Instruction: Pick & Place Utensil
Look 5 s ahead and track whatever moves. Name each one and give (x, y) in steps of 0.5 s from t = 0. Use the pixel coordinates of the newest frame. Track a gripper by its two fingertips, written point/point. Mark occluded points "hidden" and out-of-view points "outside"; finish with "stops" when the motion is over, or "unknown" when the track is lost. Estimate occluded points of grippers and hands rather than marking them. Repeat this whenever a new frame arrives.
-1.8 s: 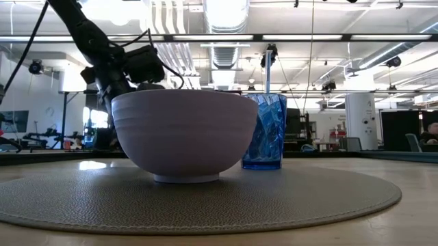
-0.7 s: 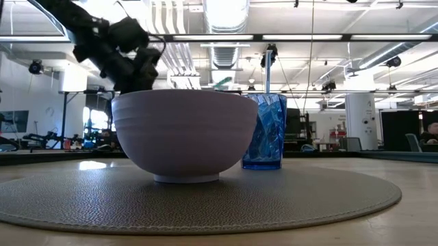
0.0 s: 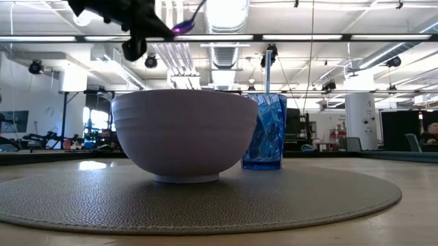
iridescent purple spoon: (200, 10) hidden hidden hidden hidden hidden hidden hidden hidden (211, 1) (240, 5)
robot's left gripper: (172, 36)/(172, 36) outside outside outside outside outside outside outside outside (172, 7)/outside outside

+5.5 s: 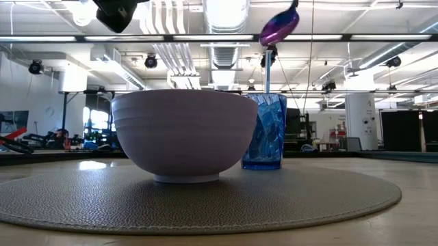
iridescent purple spoon: (289, 11) (267, 23) (241, 37) (220, 67) (220, 92) (224, 105) (226, 110) (227, 112) (228, 115) stops
robot's left gripper: outside outside (147, 4)/outside stops
robot's right gripper: outside outside (275, 12)/(275, 12) (248, 37)/(249, 37) (244, 59)/(244, 60) (248, 74)/(248, 74) (248, 78)/(248, 79) (248, 81)/(249, 82) (254, 93)/(255, 94) (255, 95)/(256, 96) (253, 93)/(261, 104)

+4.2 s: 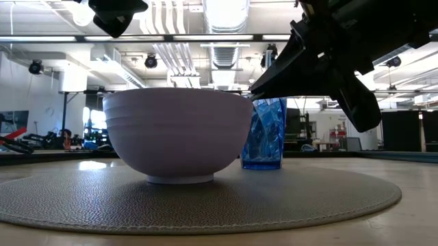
robot's left gripper: (146, 5)/outside (146, 6)/outside (146, 6)/outside (146, 6)/outside (146, 5)/outside (144, 1)/outside outside outside (81, 21)/(81, 21) (78, 40)/(78, 40) (76, 34)/(76, 34)
robot's right gripper: (255, 95)/(255, 95) (256, 96)/(257, 98) (250, 90)/(260, 105) (255, 80)/(268, 97) (266, 66)/(279, 83) (276, 39)/(287, 55) outside outside outside outside outside

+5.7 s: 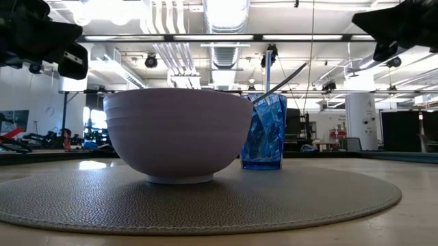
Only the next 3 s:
robot's right gripper: (352, 19)/(352, 19) (342, 41)/(342, 41) stops

